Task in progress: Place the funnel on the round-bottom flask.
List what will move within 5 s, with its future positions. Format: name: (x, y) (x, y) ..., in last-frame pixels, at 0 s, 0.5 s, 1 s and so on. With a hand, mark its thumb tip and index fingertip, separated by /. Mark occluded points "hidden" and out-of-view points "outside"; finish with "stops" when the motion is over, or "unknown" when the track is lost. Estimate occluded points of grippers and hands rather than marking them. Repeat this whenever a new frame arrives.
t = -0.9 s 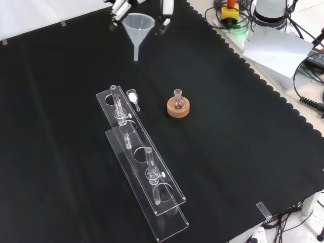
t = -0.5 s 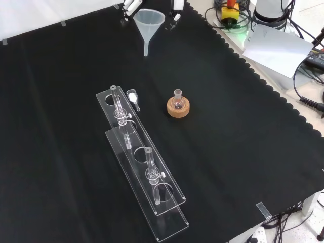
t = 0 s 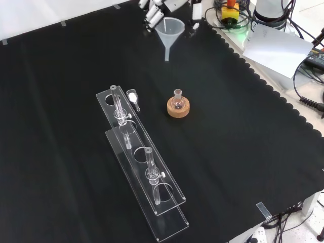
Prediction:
translucent plastic funnel: (170, 33) (177, 45) (185, 57) (184, 65) (181, 66) (179, 69) (178, 71) (177, 73) (177, 75) (177, 76) (176, 79)
white five-fingered robot hand: (189, 36)/(148, 32) (196, 47)/(157, 46) (204, 58)/(166, 60) (201, 68)/(165, 69) (198, 69)/(161, 70) (197, 71)/(160, 73) (196, 73)/(158, 75) (195, 75)/(158, 77) (194, 77)/(157, 80) (195, 78)/(157, 81) (196, 79)/(157, 82)

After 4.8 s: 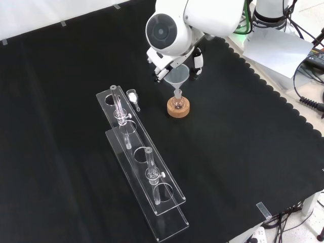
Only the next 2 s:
translucent plastic funnel: (177, 77) (175, 83) stops
white five-fingered robot hand: (195, 78)/(157, 82) (197, 80)/(157, 82) (196, 73)/(155, 73) (194, 63)/(152, 62) (193, 57)/(150, 56)

